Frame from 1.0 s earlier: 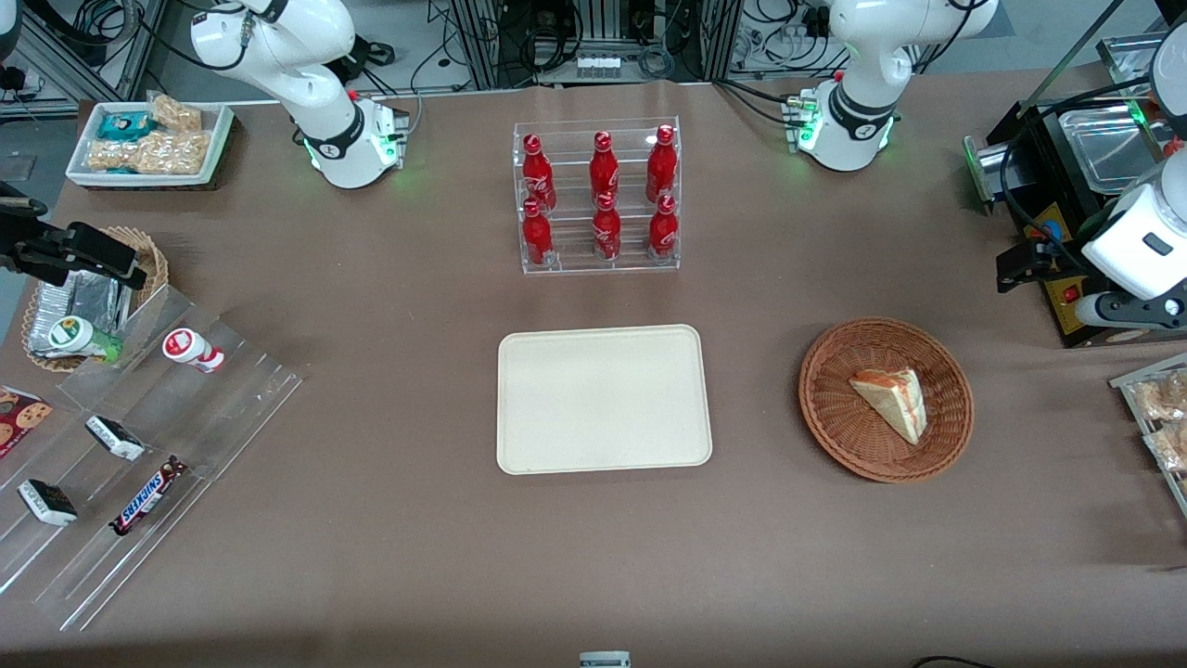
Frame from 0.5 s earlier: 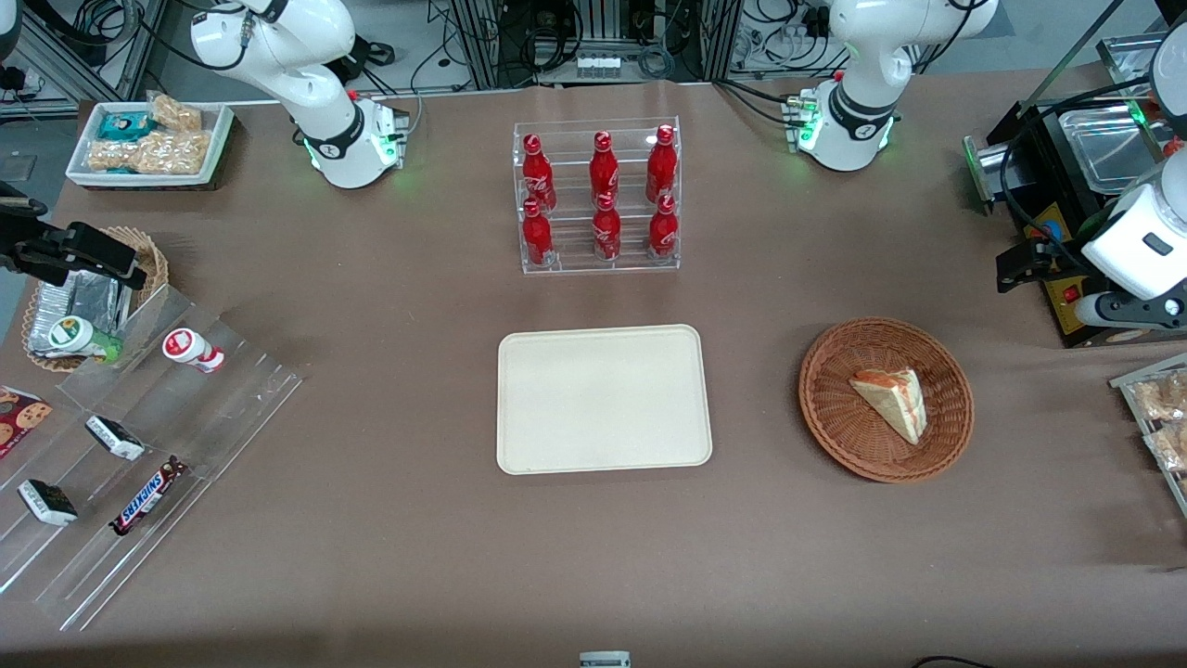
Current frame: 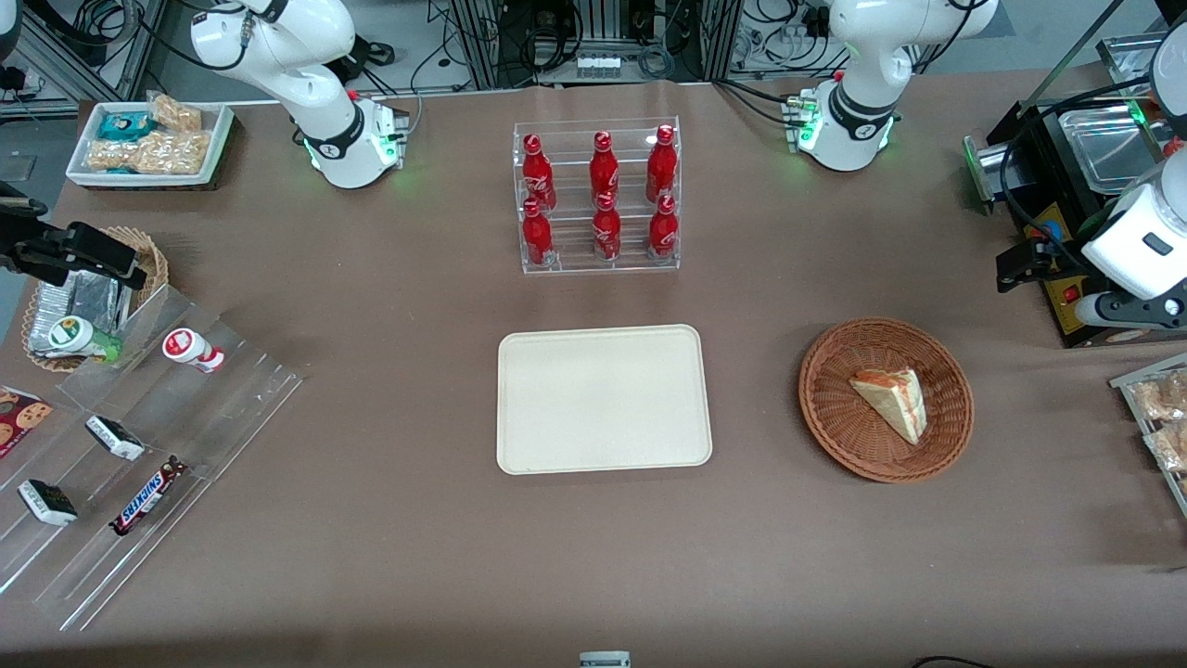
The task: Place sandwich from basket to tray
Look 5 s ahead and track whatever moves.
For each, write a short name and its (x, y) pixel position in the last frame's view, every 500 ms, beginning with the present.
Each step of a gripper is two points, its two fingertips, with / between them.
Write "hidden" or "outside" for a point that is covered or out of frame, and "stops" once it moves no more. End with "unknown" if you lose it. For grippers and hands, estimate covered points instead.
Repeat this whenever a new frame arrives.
triangular sandwich: (894, 401) (894, 401) (894, 401) (894, 401) (894, 401) (893, 401) (856, 400) (747, 398) (640, 396) (607, 394) (603, 397)
gripper: (1003, 285)/(1081, 288) (973, 296)/(1044, 300) (927, 348)/(987, 349) (912, 384)/(959, 359) (904, 409)/(932, 370) (886, 403)/(902, 378) (878, 393)/(885, 383) (767, 376)/(773, 371) (635, 372)/(642, 370) (603, 371)/(610, 370) (578, 377)/(613, 372)

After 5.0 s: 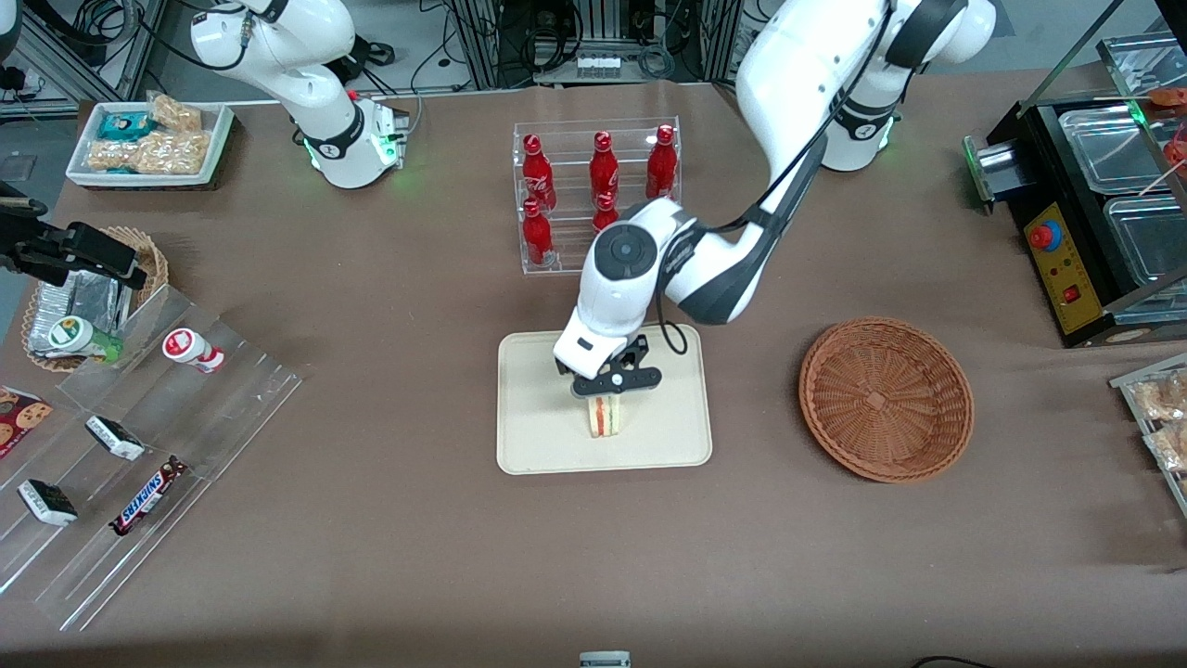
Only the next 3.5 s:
gripper: (577, 376)/(615, 371) (625, 353)/(683, 339) (754, 363)/(813, 349) (885, 335)/(950, 329) (989, 291)/(1062, 293) (1037, 273)/(1117, 275) (1029, 266)/(1108, 269) (1013, 259)/(1088, 264)

